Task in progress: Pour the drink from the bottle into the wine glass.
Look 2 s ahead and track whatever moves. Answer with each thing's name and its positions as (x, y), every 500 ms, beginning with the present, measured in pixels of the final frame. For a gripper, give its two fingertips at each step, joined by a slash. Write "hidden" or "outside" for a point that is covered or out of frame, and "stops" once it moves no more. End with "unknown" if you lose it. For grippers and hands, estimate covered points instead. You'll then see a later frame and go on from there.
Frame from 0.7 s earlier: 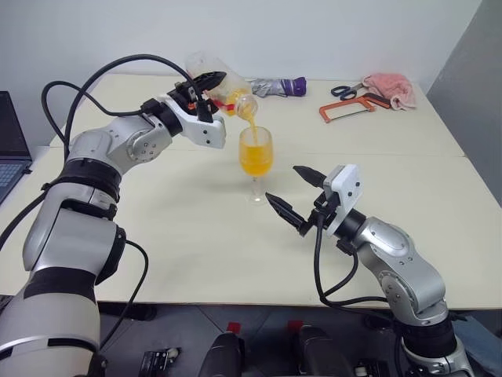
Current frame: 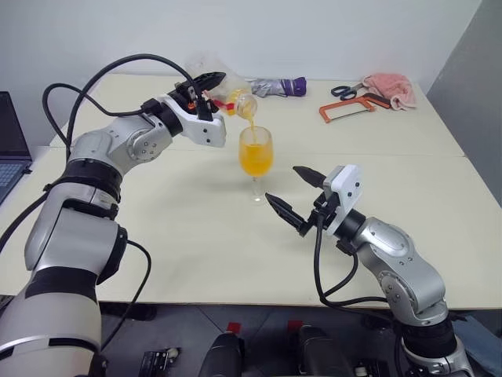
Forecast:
clear plastic juice bottle: (220, 84) (196, 115) (164, 151) (149, 161) (144, 162)
left gripper: (227, 74)/(219, 107) (191, 104)/(200, 126) (147, 146)/(174, 153) (130, 164)/(161, 169) (128, 178)/(160, 184)
right gripper: (265, 193)/(293, 167) (256, 196)/(281, 165) (245, 199)/(266, 162) (239, 207)/(259, 171) (239, 216)/(258, 181)

